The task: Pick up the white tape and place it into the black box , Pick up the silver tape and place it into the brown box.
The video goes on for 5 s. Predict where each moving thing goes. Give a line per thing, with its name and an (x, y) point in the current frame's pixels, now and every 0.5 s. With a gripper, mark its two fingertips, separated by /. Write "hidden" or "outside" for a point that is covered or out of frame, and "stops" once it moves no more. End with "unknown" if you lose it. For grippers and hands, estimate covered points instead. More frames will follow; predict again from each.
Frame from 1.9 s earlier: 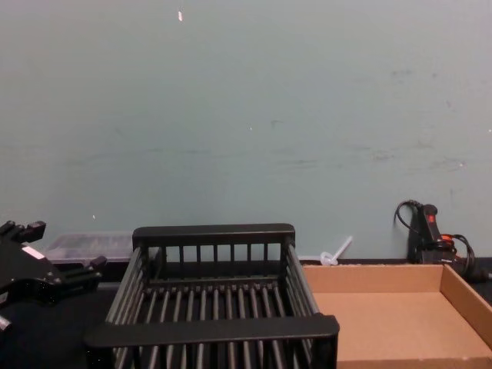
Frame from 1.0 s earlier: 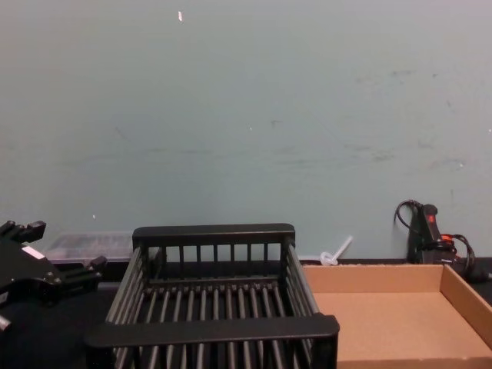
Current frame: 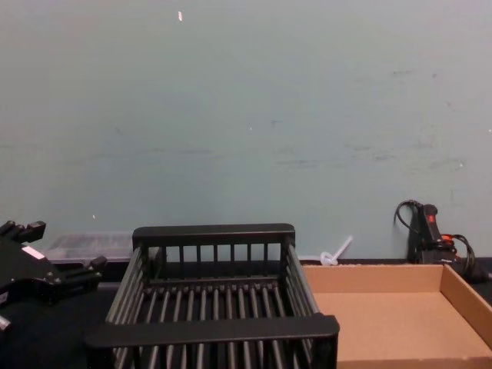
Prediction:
white tape roll: hidden hidden hidden hidden hidden hidden hidden (380, 271) (352, 267) (306, 260) (269, 260)
robot's right gripper: outside outside outside outside outside outside (468, 300)/(473, 296) (414, 247)/(418, 244) (361, 235)/(366, 232) (321, 232)/(325, 230) (277, 231)/(281, 228)

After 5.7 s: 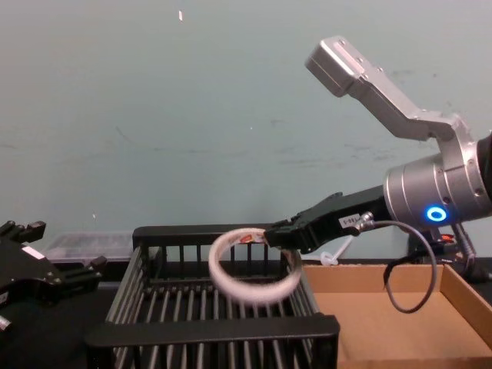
white tape roll: (255, 266) (250, 289) (245, 313) (244, 317) stops
robot's right gripper: (270, 231)/(275, 227) (259, 238)/(281, 222) (259, 235)/(298, 209) (305, 221)/(345, 197) (354, 265)/(389, 234) (361, 358)/(393, 314) outside outside outside outside outside

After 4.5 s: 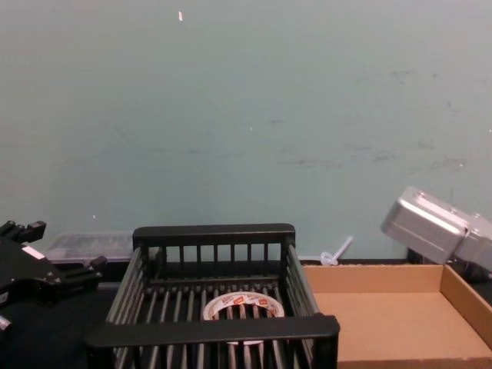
silver tape roll: hidden hidden hidden hidden hidden hidden (409, 321) (415, 315) (414, 323) (411, 336) (411, 336)
robot's right gripper: outside outside outside outside outside (389, 328)/(394, 320) (411, 295)/(417, 290) (418, 292)/(425, 287) (417, 293)/(426, 287) (405, 300)/(432, 282) (400, 304)/(439, 277)

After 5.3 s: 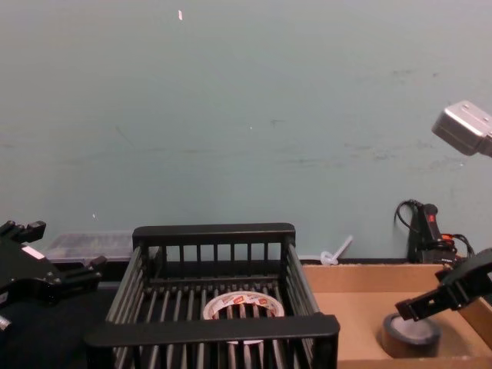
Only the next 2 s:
robot's right gripper: (400, 304)/(439, 277) (407, 247)/(453, 221) (427, 249)/(479, 217) (445, 280)/outside (444, 280)/outside

